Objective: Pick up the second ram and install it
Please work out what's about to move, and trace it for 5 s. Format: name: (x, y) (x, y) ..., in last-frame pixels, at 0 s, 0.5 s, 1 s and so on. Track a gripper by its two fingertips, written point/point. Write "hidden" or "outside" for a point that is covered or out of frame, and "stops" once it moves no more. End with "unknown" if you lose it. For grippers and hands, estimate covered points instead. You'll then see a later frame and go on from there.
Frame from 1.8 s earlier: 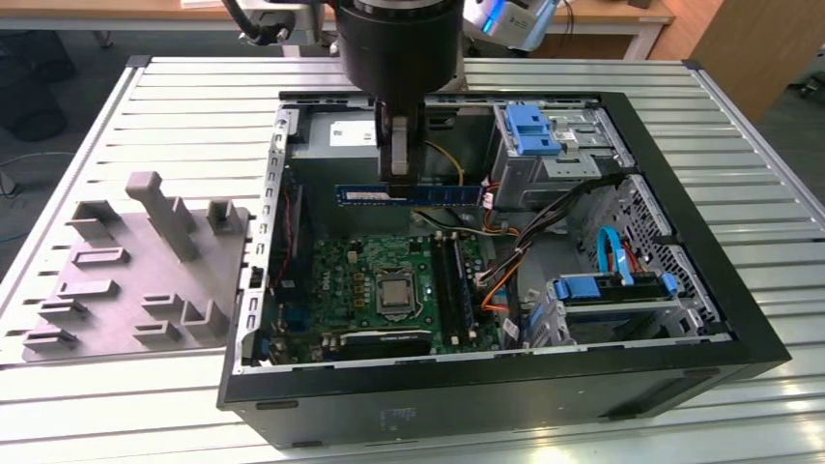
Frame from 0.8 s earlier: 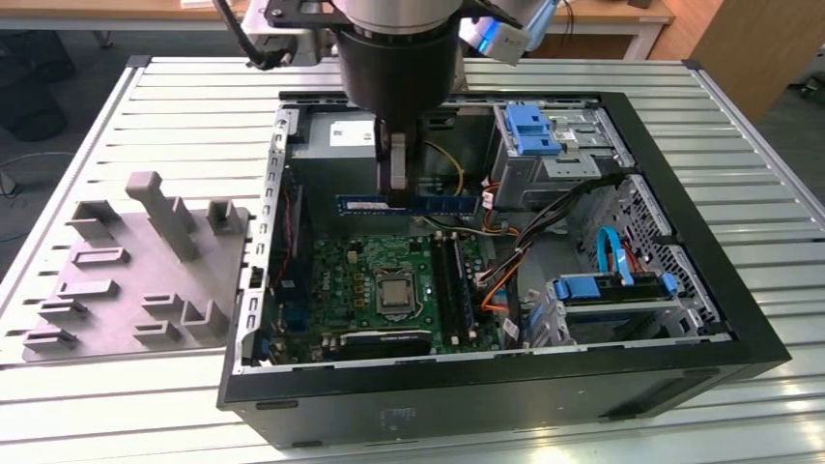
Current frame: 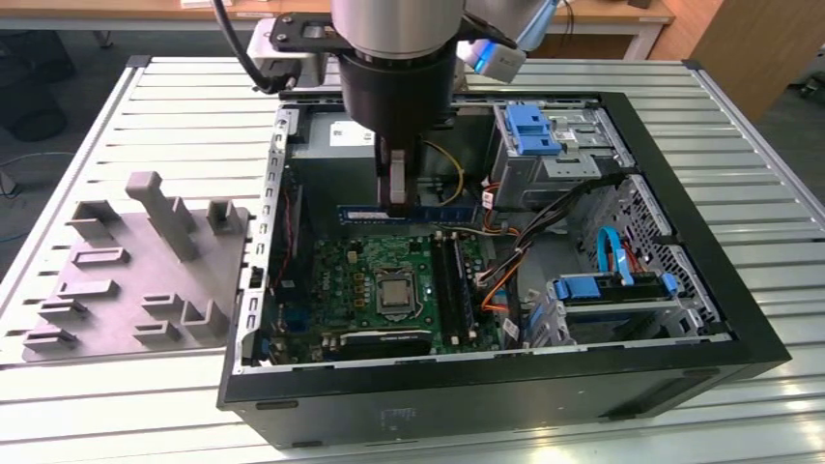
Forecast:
blue RAM stick: (407, 215) (407, 219) (406, 220) (405, 220) (405, 223) (404, 226) (404, 229) stops
gripper: (401, 216)/(401, 218) (400, 221)/(400, 224) (400, 221)/(400, 224) (397, 222)/(397, 224) (397, 223)/(397, 225) (397, 227)/(397, 229) (397, 231)/(397, 234) stops

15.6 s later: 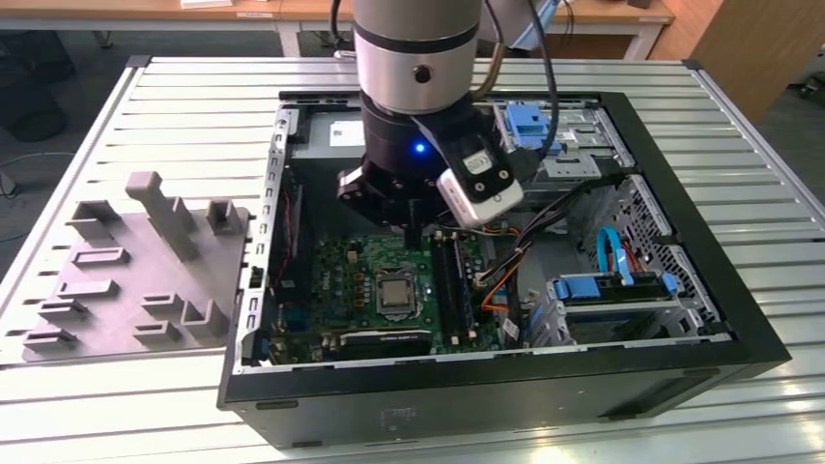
blue RAM stick: (415, 254) (425, 255) (434, 256) (444, 257) (451, 258) (451, 261) (450, 263) (450, 266) (450, 267) (450, 270) (451, 274)
gripper: (416, 247)/(413, 247) (432, 247)/(429, 247) (447, 246)/(444, 246) (451, 249)/(448, 249) (451, 253)/(449, 253) (451, 255)/(448, 256) (451, 256)/(448, 256) (450, 259)/(447, 259) (450, 259)/(447, 260) (449, 263)/(447, 263) (451, 266)/(448, 267)

